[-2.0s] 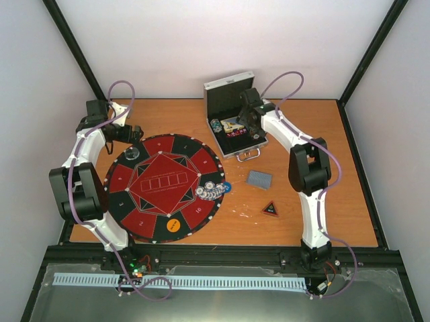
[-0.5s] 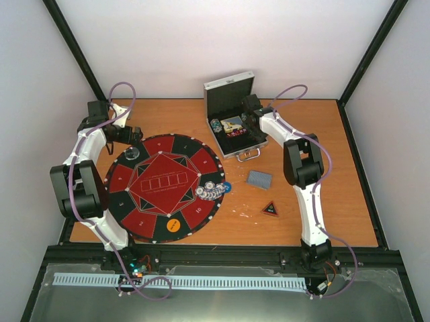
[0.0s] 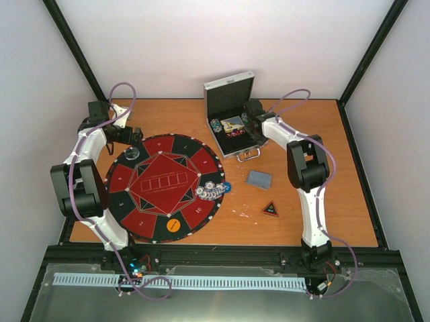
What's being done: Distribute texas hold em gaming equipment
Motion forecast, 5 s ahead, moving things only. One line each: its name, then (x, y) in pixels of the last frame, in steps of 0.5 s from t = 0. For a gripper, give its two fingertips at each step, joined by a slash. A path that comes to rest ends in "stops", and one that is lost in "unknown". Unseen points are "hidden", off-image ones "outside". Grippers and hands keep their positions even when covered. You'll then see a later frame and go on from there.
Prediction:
robot's right gripper: (252, 130)/(262, 139) (252, 122)/(262, 132) (250, 126)/(260, 136) (251, 130)/(260, 139) (254, 131)/(263, 141) (252, 128)/(262, 138) (252, 131)/(262, 141) (254, 134)/(263, 143) (247, 126)/(266, 132) (253, 130)/(259, 108) (260, 140)/(256, 123)

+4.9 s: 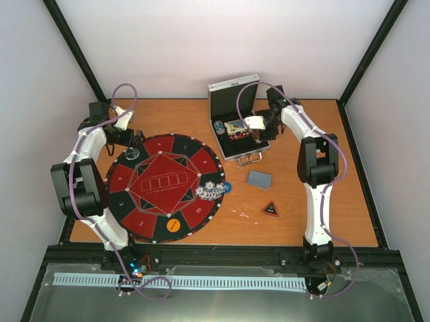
robot's left gripper: (124, 135)/(144, 140) (125, 138)/(145, 142) (126, 140)/(146, 144) (127, 141)/(146, 144) (127, 141)/(147, 145) stops
robot's right gripper: (260, 140)/(257, 123) (260, 138)/(256, 124) (260, 142)/(256, 129) (261, 144)/(256, 131) (262, 145)/(256, 130) (261, 143)/(256, 130) (262, 143)/(258, 131) (261, 144)/(258, 132) (260, 147)/(256, 134) stops

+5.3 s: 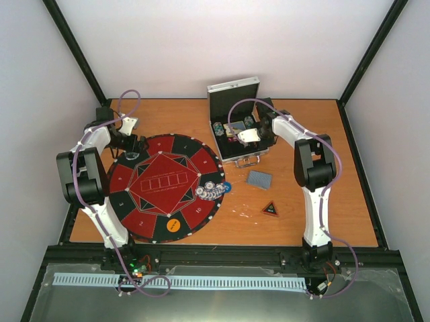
robot's left gripper: (129, 144)/(148, 147) (129, 144)/(148, 147) (129, 144)/(148, 147) (129, 144)/(148, 147) (129, 144)/(148, 147) (129, 145)/(148, 148) (129, 145)/(148, 148) (129, 145)/(148, 148) (129, 145)/(148, 148) (129, 143)/(148, 147) (123, 127)/(144, 132)
robot's right gripper: (259, 148)/(255, 135) (259, 146)/(256, 137) (259, 148)/(255, 136) (258, 147)/(255, 137) (258, 149)/(254, 136) (257, 152)/(252, 136) (256, 150)/(252, 138) (254, 149)/(251, 140) (253, 150)/(250, 138) (248, 121)/(252, 103) (251, 63)/(274, 46)

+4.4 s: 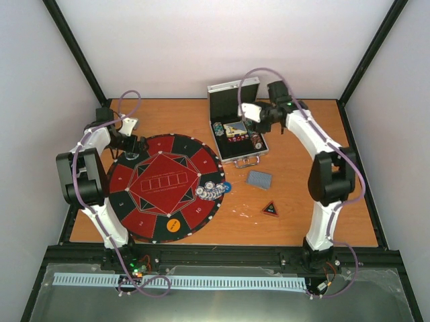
robot's left gripper: (129, 144)/(148, 147) (124, 130)/(144, 135) (118, 122)/(140, 126) (120, 124)/(142, 128) (121, 125)/(142, 129) (120, 125)/(141, 129) (120, 125)/(141, 129) (120, 126)/(141, 130) (119, 126)/(141, 131) (121, 126)/(142, 131) (133, 128)/(151, 133)
robot's right gripper: (247, 128)/(249, 113) (249, 66)/(271, 46) (256, 114)/(274, 119) (255, 130)/(268, 141) (255, 133)/(267, 144) (254, 135)/(265, 146) (251, 138)/(262, 147) (258, 142)/(268, 150) (258, 140)/(271, 147) (260, 120)/(275, 116) (262, 134)/(269, 133)

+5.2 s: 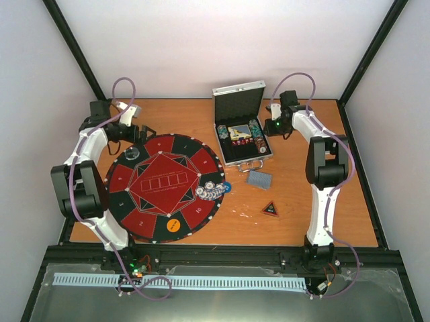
open aluminium poker case: (241, 125) (241, 125) (241, 125) (242, 127) (245, 129) (248, 131) (255, 130) (261, 129) stops
blue-grey card deck: (259, 179) (259, 179) (259, 179) (259, 179) (259, 181) (260, 183) (261, 185) (262, 188) stops
stack of red-brown poker chips: (261, 146) (261, 146) (261, 146) (260, 148) (261, 152) (262, 155) (265, 157) (268, 158) hidden hidden hidden
robot's left gripper: (140, 129)/(156, 133) (167, 129)/(178, 132) (194, 133)/(202, 135) (206, 134)/(212, 135) (213, 130)/(218, 131) (218, 127)/(224, 130) (226, 124)/(234, 128) (224, 122)/(232, 129) (207, 109)/(217, 120) (171, 109)/(184, 119) (147, 117)/(161, 124)
robot's right gripper: (263, 133)/(269, 132) (263, 135)/(267, 135) (264, 137)/(266, 137) (264, 140)/(265, 140) (265, 143)/(266, 144) (269, 147)/(270, 148) (282, 155)/(282, 155) (284, 158)/(284, 158) (275, 154)/(276, 155) (272, 149)/(286, 152) (259, 152)/(274, 141)

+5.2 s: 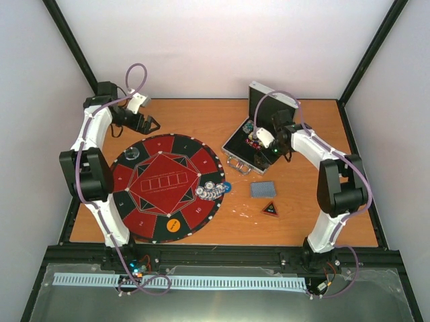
robot's left gripper: (144, 121)/(160, 127) (144, 120)/(159, 127) (144, 120)/(159, 127) (144, 120)/(159, 127) (144, 120)/(160, 127) (144, 120)/(160, 127) (140, 114)/(157, 123) (154, 131)/(166, 154) (191, 138)/(195, 167) (199, 144)/(201, 167) (201, 144)/(203, 162)
robot's right gripper: (256, 164)/(268, 152) (258, 164)/(269, 153) (258, 165)/(267, 156) (257, 166)/(264, 159) (259, 167)/(264, 162) (260, 164)/(264, 161) (250, 137)/(256, 135) (208, 150)/(212, 149) (198, 162)/(201, 162) (195, 157)/(198, 157) (194, 156)/(197, 156)

